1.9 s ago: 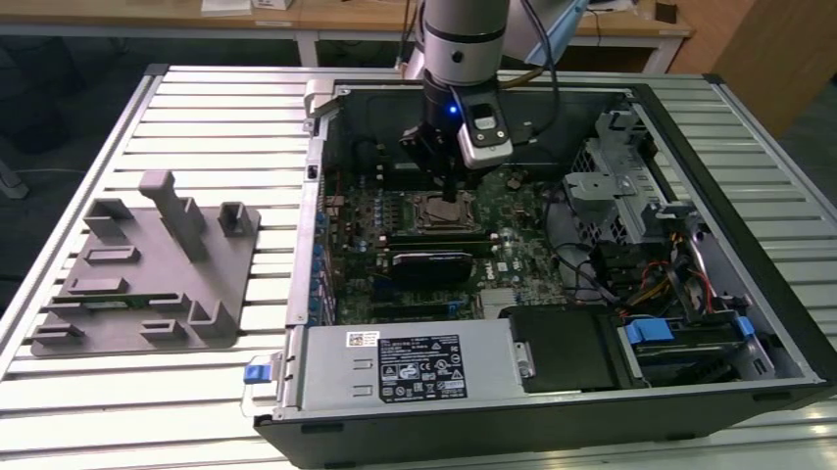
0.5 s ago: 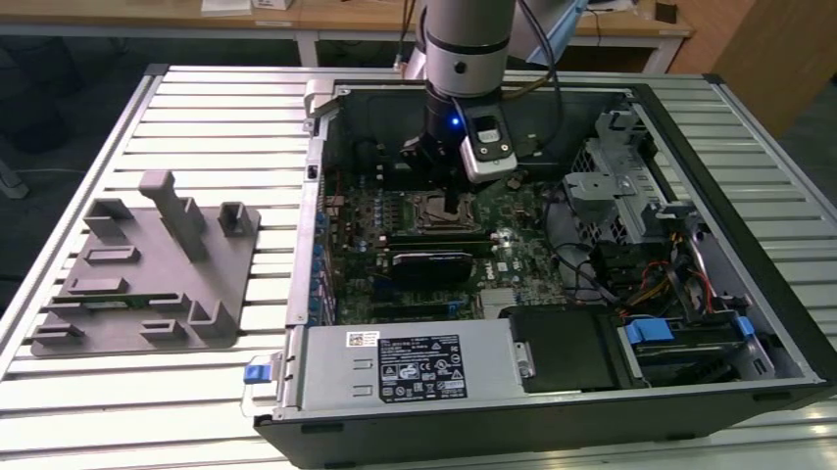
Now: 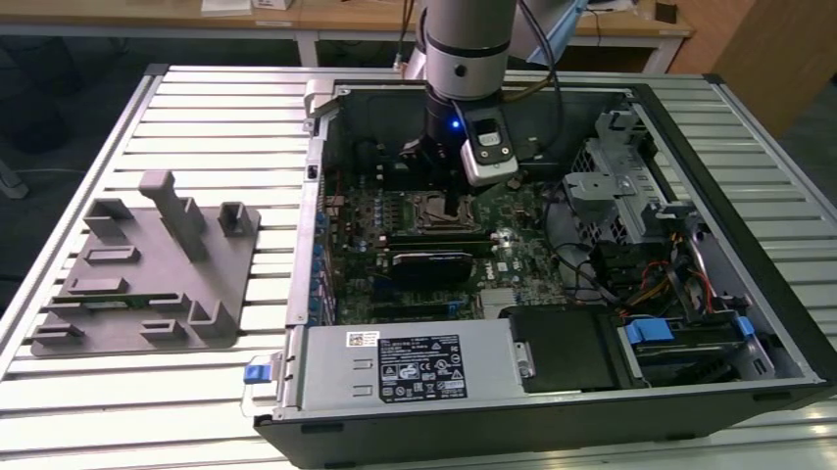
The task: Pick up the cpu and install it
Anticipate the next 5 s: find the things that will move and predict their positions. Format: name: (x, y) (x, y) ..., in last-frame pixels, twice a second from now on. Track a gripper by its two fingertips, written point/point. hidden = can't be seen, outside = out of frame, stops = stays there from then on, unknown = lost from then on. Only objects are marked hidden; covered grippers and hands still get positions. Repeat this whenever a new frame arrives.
metal CPU socket lever: (462, 219) (461, 220) (459, 221) (458, 221) (457, 222) (455, 223) (453, 224) (451, 225) stops
gripper: (450, 212)/(449, 212) (449, 215)/(448, 215) (448, 216)/(448, 216) (447, 216)/(447, 216) (443, 219)/(442, 219) (440, 221)/(440, 221) (437, 222)/(436, 222) (434, 223)/(434, 223) (430, 226)/(430, 226) (426, 229)/(426, 229) (423, 231)/(423, 231)

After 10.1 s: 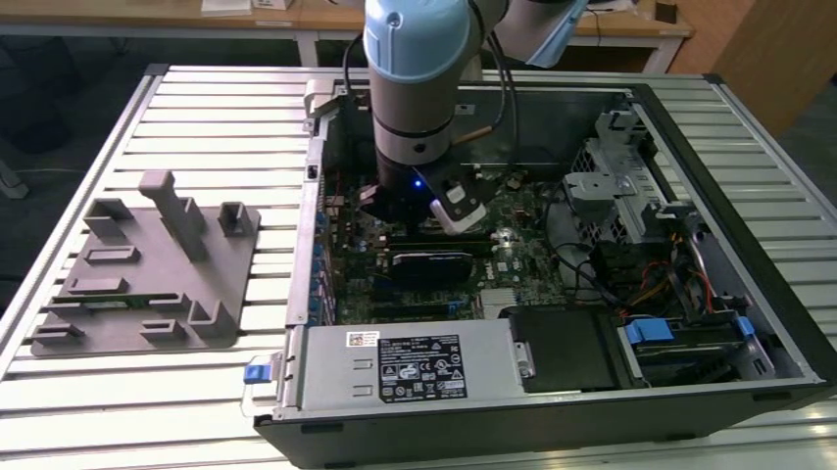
gripper: (410, 230)/(410, 230) (410, 227)/(410, 227) (410, 222)/(410, 222) (411, 215)/(410, 215) (415, 212)/(415, 212) (423, 212)/(423, 212) (430, 213)/(430, 213) (435, 211)/(435, 211) (441, 207)/(440, 207) (447, 204)/(446, 204) (448, 201)/(448, 201)

